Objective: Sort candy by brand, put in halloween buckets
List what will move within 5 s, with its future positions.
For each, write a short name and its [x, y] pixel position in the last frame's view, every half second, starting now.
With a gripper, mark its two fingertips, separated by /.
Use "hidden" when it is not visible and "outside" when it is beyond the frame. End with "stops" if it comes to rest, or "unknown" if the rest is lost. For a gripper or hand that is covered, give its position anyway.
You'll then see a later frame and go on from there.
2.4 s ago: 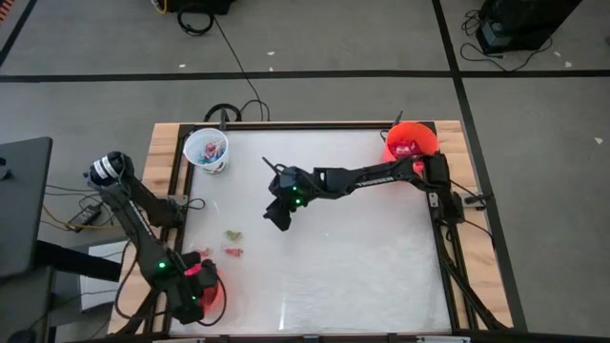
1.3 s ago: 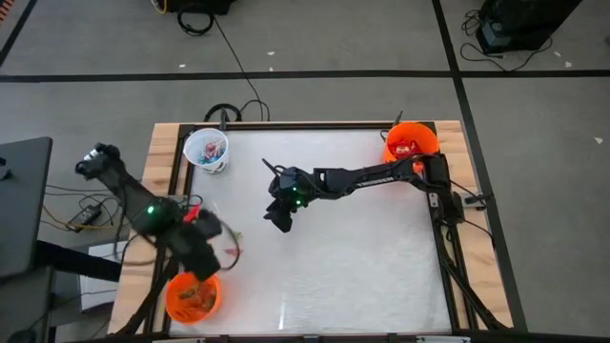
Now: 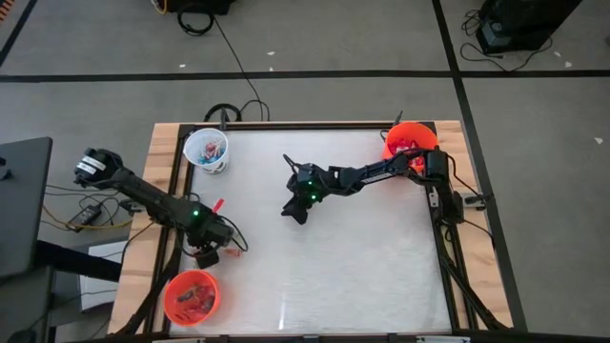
robot's left gripper: [199, 244]/[204, 257] [203, 246]/[204, 247] [219, 239]/[219, 240] [211, 263]/[211, 264] [198, 294]/[198, 295] [210, 304]/[211, 306] [210, 302]/[210, 303] [204, 296]/[205, 304] [210, 243]/[214, 251] [211, 261]/[213, 268] [207, 258]/[209, 265]
robot's right gripper: [281, 215]/[283, 209] [280, 214]/[282, 209] [278, 220]/[281, 216] [277, 230]/[279, 226] [276, 229]/[278, 225] [276, 227]/[278, 223] [276, 228]/[278, 224] [276, 223]/[278, 219] [276, 218]/[278, 214] [278, 213]/[280, 209] [279, 214]/[281, 209]

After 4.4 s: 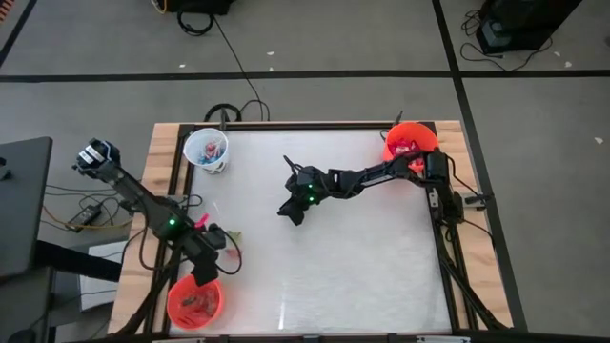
orange plastic bucket: [195, 302] [185, 306] [181, 304] [181, 308] [184, 309] [184, 309] [185, 309] [189, 308] stops
robot's left gripper: [212, 258]/[214, 266] [207, 258]/[209, 265] [208, 254]/[210, 261] [215, 250]/[215, 251] [217, 248]/[217, 248] [193, 294]/[193, 294] [196, 311]/[196, 311] [204, 314]/[204, 314] [200, 308]/[200, 308] [197, 314]/[197, 316] [189, 294]/[190, 302]
robot's right gripper: [277, 214]/[279, 209] [279, 213]/[281, 209] [279, 216]/[281, 212] [279, 219]/[281, 215] [278, 221]/[281, 217] stops

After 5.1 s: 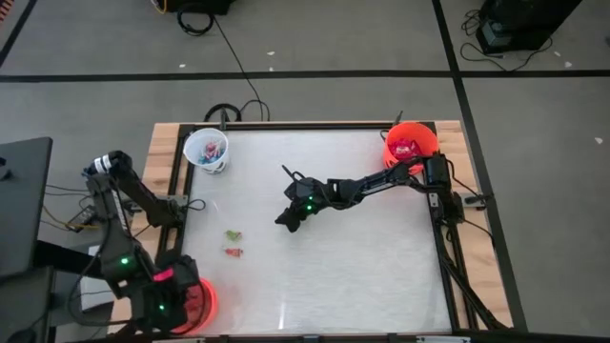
green wrapped candy: [234, 235] [234, 235] [234, 235] [234, 235] [234, 235] [234, 235] [231, 235] [230, 235] [229, 235] [217, 247] [195, 278]
robot's left gripper: [188, 292]/[189, 300] [196, 272]/[197, 279] [202, 245]/[204, 253] [208, 233]/[210, 243] [213, 233]/[217, 243] [222, 232]/[225, 242] [231, 231]/[232, 241] [231, 232]/[231, 233] [228, 241]/[228, 241] [213, 245]/[213, 246] [192, 284]/[192, 286]
robot's right gripper: [275, 223]/[278, 219] [275, 222]/[278, 219] [275, 221]/[278, 218] [275, 222]/[278, 218] [275, 225]/[278, 221] [277, 230]/[281, 226] [280, 234]/[283, 230] [282, 237]/[285, 233] [282, 238]/[285, 235] [282, 242]/[285, 237] [282, 243]/[285, 239]

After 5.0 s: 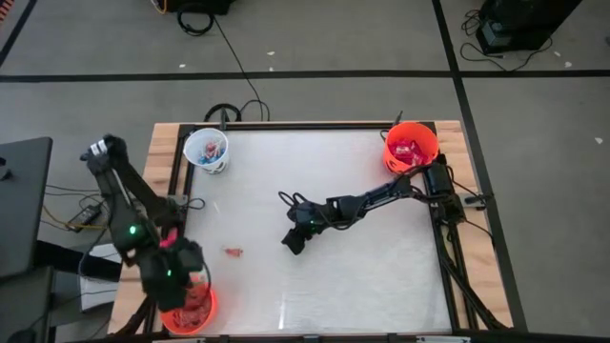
robot's left gripper: [192, 284]/[192, 286] [190, 299]/[190, 301] [194, 297]/[194, 306] [189, 281]/[189, 292] [227, 254]/[226, 266] [233, 240]/[232, 257] [235, 244]/[235, 254] [234, 250]/[234, 250] [215, 235]/[215, 235] [187, 288]/[187, 288] [194, 301]/[194, 301]
robot's right gripper: [282, 243]/[285, 239] [282, 242]/[285, 238] [282, 247]/[286, 242] [282, 245]/[285, 241] [282, 247]/[286, 243] [283, 252]/[286, 248] [285, 258]/[288, 253] [283, 253]/[287, 249] [283, 252]/[286, 247] [270, 240]/[274, 237] [275, 247]/[280, 246]

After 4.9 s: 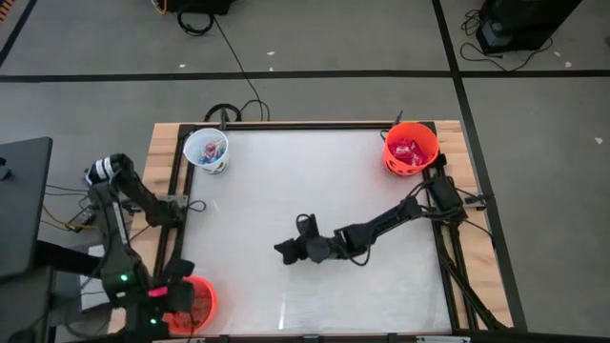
robot's left gripper: [188, 303]/[188, 303] [202, 305]/[202, 305] [200, 312]/[197, 318] [207, 296]/[206, 299] [241, 246]/[241, 246] [239, 192]/[239, 192] [249, 185]/[249, 185] [260, 188]/[260, 188] [256, 201]/[256, 201] [250, 205]/[250, 205] [252, 208]/[252, 209]
robot's right gripper: [274, 246]/[278, 245] [276, 257]/[280, 255] [268, 267]/[272, 264] [267, 269]/[268, 268] [323, 238]/[323, 238] [376, 186]/[376, 186] [394, 174]/[394, 174] [382, 189]/[382, 189] stops

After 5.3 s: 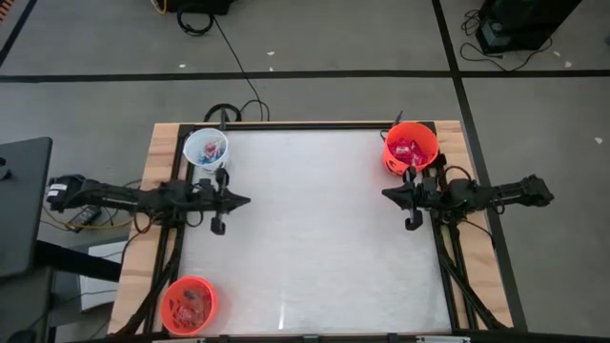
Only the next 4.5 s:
robot's left gripper: [251, 201]/[251, 201] [243, 201]/[243, 201] [235, 198]/[235, 198] [235, 200]/[235, 200] [239, 203]/[239, 203] stops

